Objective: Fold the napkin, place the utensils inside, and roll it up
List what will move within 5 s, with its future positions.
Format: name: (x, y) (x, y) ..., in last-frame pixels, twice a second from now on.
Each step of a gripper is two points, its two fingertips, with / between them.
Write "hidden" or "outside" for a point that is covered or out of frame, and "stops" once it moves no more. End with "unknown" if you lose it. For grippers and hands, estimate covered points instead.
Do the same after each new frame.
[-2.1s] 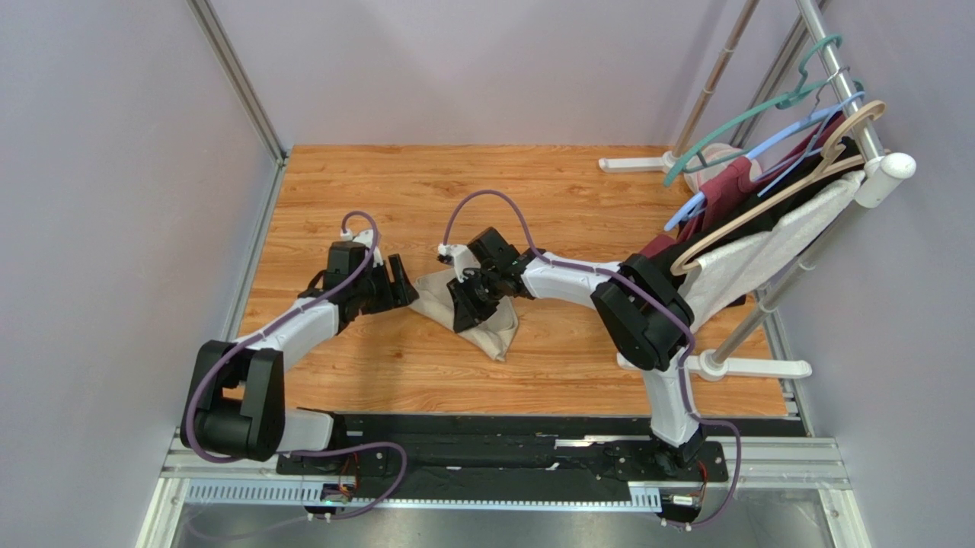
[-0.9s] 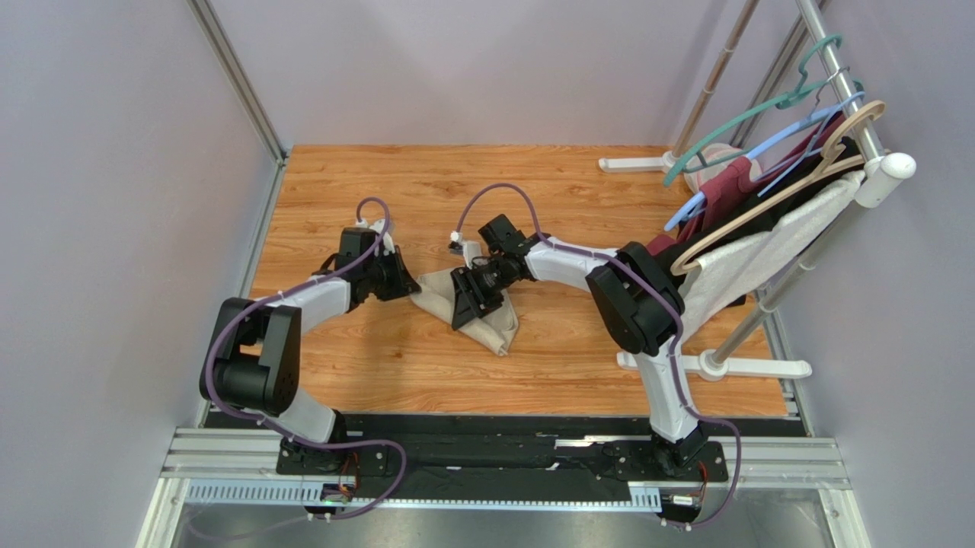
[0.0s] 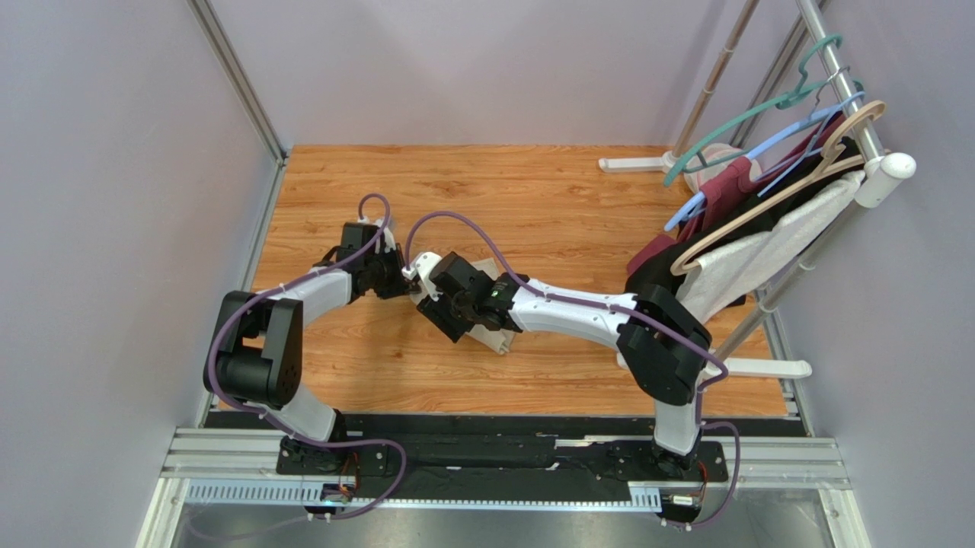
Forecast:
robot's left gripper: (419, 289)/(419, 289) (419, 288)/(419, 288) (420, 288)/(421, 288) (389, 279)/(417, 273) (397, 287)/(420, 282) (411, 289)/(416, 288) (415, 291)/(415, 291) (416, 291)/(416, 291) (416, 291)/(416, 291) (417, 290)/(417, 290) (391, 276)/(419, 270)

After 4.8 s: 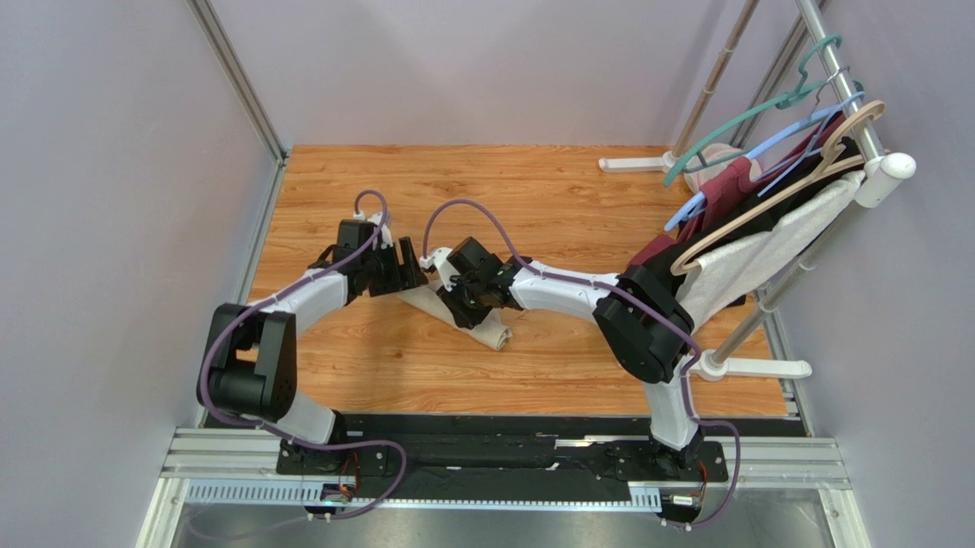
robot's left gripper: (401, 286)/(427, 280) (389, 287)/(417, 281) (398, 287)/(421, 282) (416, 282)/(416, 282) (419, 281)/(419, 281) (420, 281)/(420, 281) (420, 280)/(420, 280) (415, 279)/(430, 276) (395, 270)/(422, 264) (405, 278)/(429, 273) (417, 287)/(432, 284)
robot's right gripper: (460, 323)/(464, 319) (460, 322)/(464, 320) (459, 325)/(462, 325) (459, 324)/(466, 324) (452, 304)/(465, 294) (447, 324)/(459, 308) (454, 319)/(465, 302) (460, 308)/(461, 306) (461, 311)/(462, 310) (459, 320)/(460, 319) (459, 320)/(460, 320)

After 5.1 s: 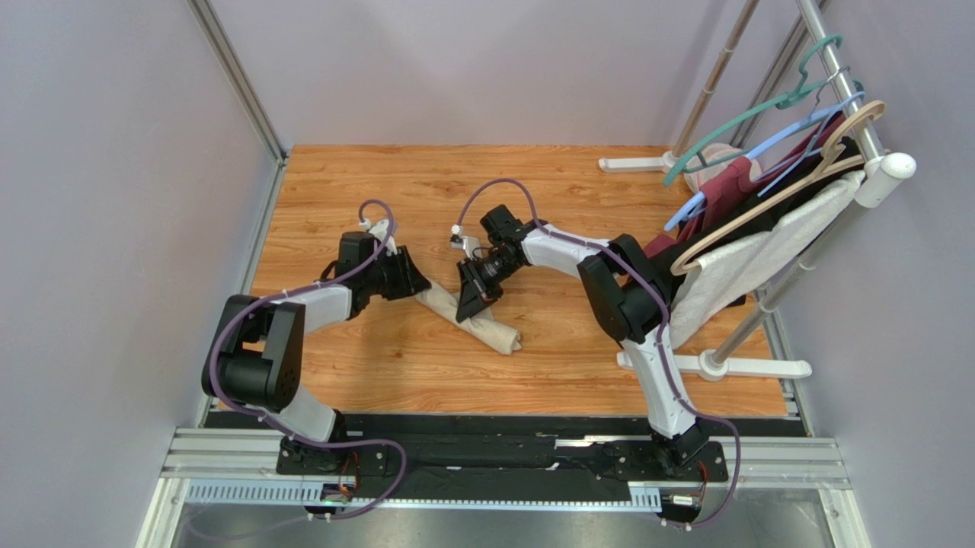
robot's right gripper: (459, 320)/(460, 320) (459, 308)/(472, 302) (450, 333)/(465, 313) (458, 321)/(468, 305) (462, 312)/(465, 309) (458, 321)/(460, 320) (457, 320)/(459, 319) (456, 315)/(472, 309) (444, 327)/(462, 303) (453, 331)/(467, 308) (460, 320)/(472, 302)

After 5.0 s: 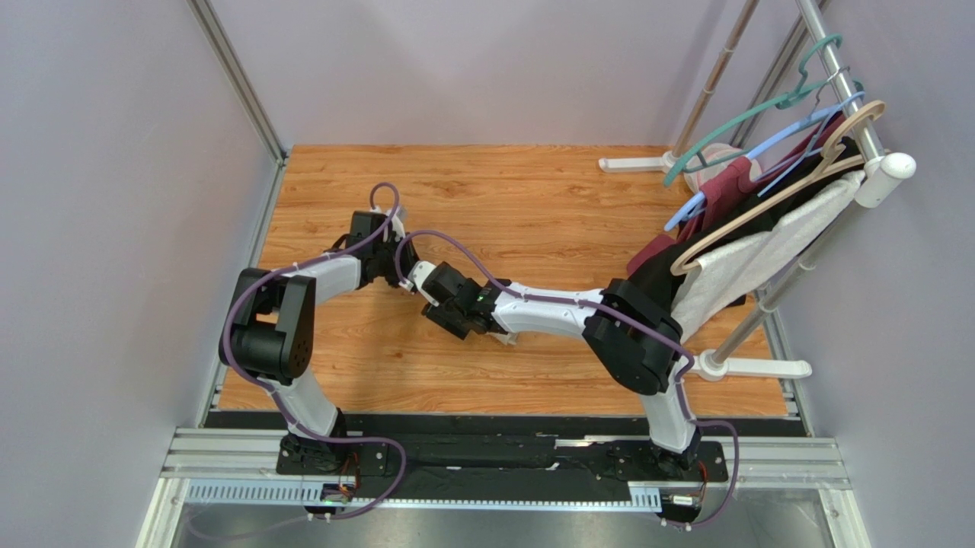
beige cloth napkin: (468, 307) (468, 306) (465, 310) (463, 313) (465, 314) (463, 312) (465, 306) (469, 302) (479, 289) (509, 263) (518, 259)
robot's left gripper: (432, 278)/(432, 278) (411, 270)/(435, 264) (410, 274)/(432, 268) (425, 276)/(430, 275) (430, 275)/(430, 275) (430, 275)/(430, 275) (430, 275)/(430, 275) (420, 275)/(439, 268) (367, 243)/(400, 228) (350, 247)/(385, 232) (338, 252)/(378, 243)
robot's right gripper: (459, 321)/(472, 302) (465, 312)/(470, 306) (459, 317)/(464, 313) (457, 317)/(462, 315) (455, 316)/(474, 302) (441, 330)/(456, 304) (454, 319)/(464, 302) (460, 309)/(469, 297) (468, 292)/(477, 285) (499, 263)/(510, 259) (508, 260)/(535, 251)

